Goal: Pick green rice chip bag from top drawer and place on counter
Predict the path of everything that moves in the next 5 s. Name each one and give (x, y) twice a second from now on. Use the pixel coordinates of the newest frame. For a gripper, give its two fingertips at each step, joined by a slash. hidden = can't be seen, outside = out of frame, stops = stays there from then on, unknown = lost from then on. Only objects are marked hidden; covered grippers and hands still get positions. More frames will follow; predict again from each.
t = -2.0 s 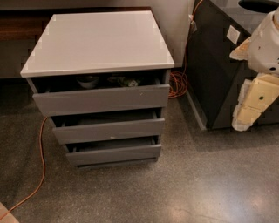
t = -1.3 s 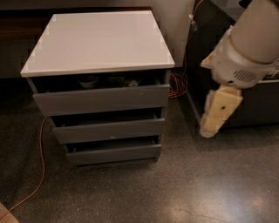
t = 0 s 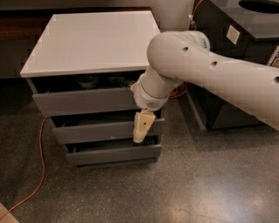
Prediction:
green rice chip bag: (127, 81) (127, 81) (127, 81) (127, 81) (127, 81) (127, 81) (127, 81) (127, 82) (127, 83) (127, 85) (126, 89)
gray drawer: (101, 94) (101, 94) (101, 94) (101, 94) (101, 94) (101, 94) (101, 94) (101, 94) (101, 95) (101, 98) (100, 101)
white bowl: (88, 80) (88, 80) (88, 80) (88, 80) (88, 80) (88, 80) (88, 80) (88, 80) (87, 81) (87, 84) (86, 87)
robot gripper: (132, 88)/(138, 140) (128, 86)/(136, 135) (125, 85)/(135, 131) (129, 84)/(140, 128) (134, 83)/(146, 124) (136, 82)/(147, 121) (137, 80)/(147, 118) (137, 80)/(145, 113) (137, 85)/(141, 104) (137, 91)/(139, 100) (137, 97)/(139, 105)

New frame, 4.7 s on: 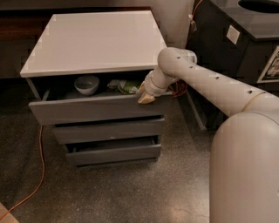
green rice chip bag: (127, 87) (126, 90) (126, 91) (126, 91) (126, 91) (126, 91) (126, 91) stops
gray drawer: (101, 99) (100, 102) (100, 103) (100, 103) (100, 103) (100, 103) stops
white bowl: (87, 85) (85, 88) (85, 89) (85, 89) (85, 89) (85, 89) (86, 89) stops
robot gripper: (137, 95)/(139, 102) (137, 98)/(139, 106) (136, 99)/(139, 107) (136, 99)/(139, 107) (136, 99)/(139, 107) (136, 98)/(139, 110) (134, 95)/(139, 118) (133, 103)/(134, 113) (133, 108)/(134, 112) (134, 106)/(134, 109) (136, 101)/(136, 105)

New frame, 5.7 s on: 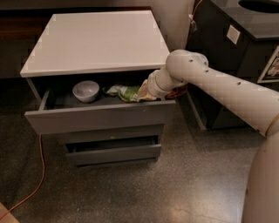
green rice chip bag: (126, 94) (126, 94) (126, 94) (126, 94) (126, 95) (126, 95) (127, 97) (127, 99) (127, 101) (127, 105) (128, 108)
gray drawer: (100, 105) (100, 105) (100, 105) (100, 106) (100, 107) (100, 107) (100, 109) (100, 111) (100, 113) (100, 116) (99, 119)
white bowl: (86, 91) (86, 91) (86, 91) (86, 92) (86, 93) (85, 93) (85, 96) (85, 98) (85, 101) (84, 104) (84, 108)
robot gripper: (138, 95)/(139, 98) (137, 97)/(138, 100) (135, 98)/(137, 101) (134, 99)/(137, 101) (136, 100)/(138, 102) (138, 101)/(139, 103) (136, 104)/(138, 106) (133, 106)/(135, 109) (131, 110)/(133, 113) (130, 115)/(131, 118) (129, 120)/(131, 123)

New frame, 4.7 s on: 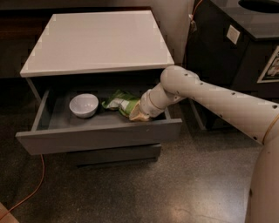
robot gripper: (129, 117)/(131, 120) (130, 121)/(131, 125) (129, 122)/(131, 125) (129, 119)/(130, 122) (130, 112)/(132, 116) (133, 96)/(131, 124) (133, 91)/(129, 127) (134, 94)/(130, 127) (134, 97)/(131, 127) (132, 103)/(130, 123) (130, 103)/(129, 116)

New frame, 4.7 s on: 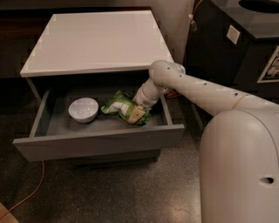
green rice chip bag: (127, 108) (125, 106) (123, 101) (122, 96) (120, 88) (119, 80) (118, 71) (119, 64) (120, 59) (120, 55) (120, 52)
robot gripper: (131, 105)/(129, 122) (129, 103)/(129, 113) (127, 98)/(128, 107) (126, 91)/(127, 102) (125, 82)/(126, 94) (124, 72)/(125, 85) (123, 62)/(125, 75) (124, 54)/(126, 68) (125, 50)/(126, 62) (125, 46)/(126, 59) (124, 43)/(125, 55)

